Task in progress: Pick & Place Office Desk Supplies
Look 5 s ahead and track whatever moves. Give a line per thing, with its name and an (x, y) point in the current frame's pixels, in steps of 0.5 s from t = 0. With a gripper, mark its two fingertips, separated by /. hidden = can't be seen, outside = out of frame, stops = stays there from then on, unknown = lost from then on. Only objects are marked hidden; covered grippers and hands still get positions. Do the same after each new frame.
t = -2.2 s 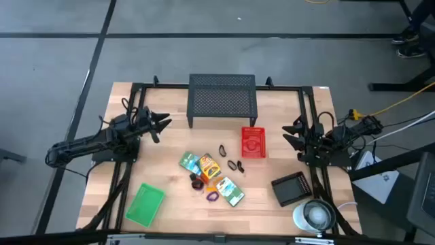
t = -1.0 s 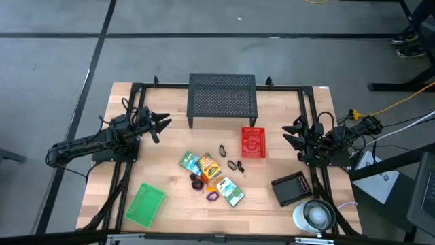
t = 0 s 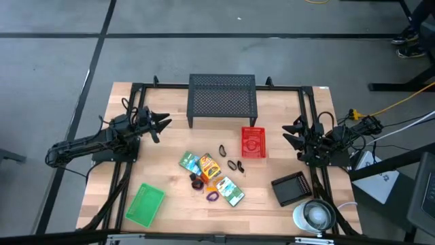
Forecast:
black hair tie: (194, 178) (194, 178) (194, 178) (194, 178) (194, 178) (194, 178) (194, 178) (194, 178) (190, 180) (185, 184) (185, 184)
robot's left gripper: (171, 115)/(173, 120) (167, 109)/(170, 113) (166, 108)/(169, 112) (168, 110)/(171, 115) (175, 122)/(178, 130) (183, 127)/(184, 136) (203, 140)/(202, 148) (224, 158)/(219, 162) (226, 171)/(221, 171) (223, 178)/(218, 178) (227, 164)/(223, 167)
robot's right gripper: (283, 134)/(283, 127) (284, 138)/(283, 131) (283, 136)/(283, 128) (283, 128)/(284, 121) stops

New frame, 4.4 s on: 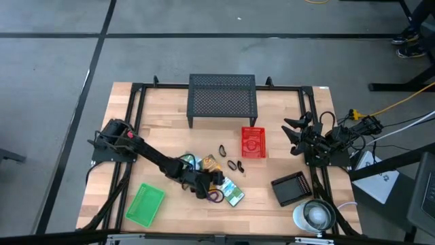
yellow hair tie: (211, 189) (211, 189) (211, 189) hidden hidden hidden hidden (179, 181) (163, 191) (152, 196) (150, 197)
robot's left gripper: (225, 176)/(219, 176) (227, 171)/(223, 173) (218, 171)/(215, 179) (215, 180)/(213, 189) (216, 182)/(215, 191) (212, 183)/(212, 189) (212, 185)/(211, 186) (185, 181)/(185, 182) (165, 191)/(165, 192) (150, 197)/(150, 198) (150, 196)/(151, 199)

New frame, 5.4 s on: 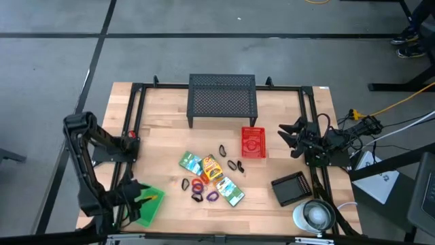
purple hair tie: (198, 189) (198, 189) (198, 189) (198, 189) (198, 189) (198, 189) (197, 189) (197, 189) (179, 194) (152, 203) (144, 209)
robot's left gripper: (151, 187)/(153, 196) (182, 175)/(183, 185) (198, 174)/(198, 182) (200, 179)/(199, 186) (203, 184)/(203, 184) (201, 180)/(200, 187) (200, 181)/(200, 186) (199, 183)/(199, 184) (179, 187)/(179, 187) (153, 197)/(153, 198) (148, 192)/(148, 198)
robot's right gripper: (278, 132)/(279, 126) (273, 143)/(273, 137) (270, 145)/(270, 139) stops

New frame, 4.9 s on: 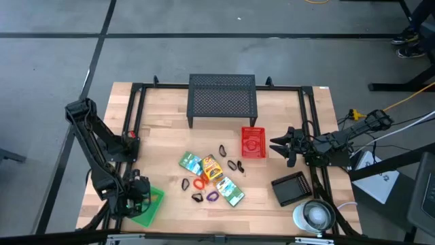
orange hair tie: (199, 184) (199, 184) (199, 184) (199, 184) (195, 185) (177, 188) (158, 192) (150, 197) (147, 199) hidden (146, 199)
robot's left gripper: (147, 193)/(147, 197) (167, 187)/(167, 195) (191, 180)/(189, 188) (196, 182)/(194, 187) (196, 183)/(195, 185) (191, 184)/(191, 184) (155, 189)/(155, 189) (146, 199)/(146, 199) (148, 195)/(148, 201) (172, 187)/(171, 195) (203, 184)/(201, 190)

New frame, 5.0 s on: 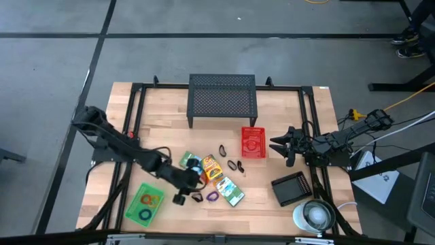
orange hair tie: (205, 178) (204, 178) (203, 178) (202, 179) (193, 182) (166, 192) (148, 206) (144, 213) (146, 213) hidden hidden
robot's left gripper: (203, 184)/(201, 190) (204, 170)/(203, 176) (204, 168)/(203, 174) (203, 170)/(203, 175) (198, 174)/(198, 174) (172, 183)/(172, 184) (152, 200)/(152, 200) (147, 211)/(147, 211) (152, 202)/(153, 208) (163, 194)/(163, 202) (175, 185)/(175, 192)
robot's right gripper: (269, 145)/(270, 140) (269, 145)/(270, 140) (269, 146)/(270, 140) (269, 146)/(270, 140) (269, 146)/(270, 140) (269, 146)/(270, 140) (268, 147)/(269, 141) (268, 147)/(269, 142) (269, 143)/(270, 137) (290, 171)/(284, 162) (295, 173)/(288, 166)

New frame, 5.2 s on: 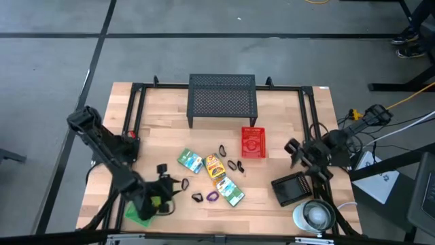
purple hair tie: (213, 196) (213, 196) (213, 196) (213, 196) (209, 196) (205, 196) (178, 197) (160, 200) (146, 203) stops
robot's left gripper: (182, 181)/(183, 189) (199, 174)/(199, 182) (211, 184)/(210, 191) (216, 188)/(215, 194) (213, 189)/(213, 190) (206, 192)/(206, 192) (179, 191)/(179, 191) (162, 195)/(162, 195) (146, 202)/(146, 202) (144, 197)/(145, 201) (165, 188)/(165, 194)

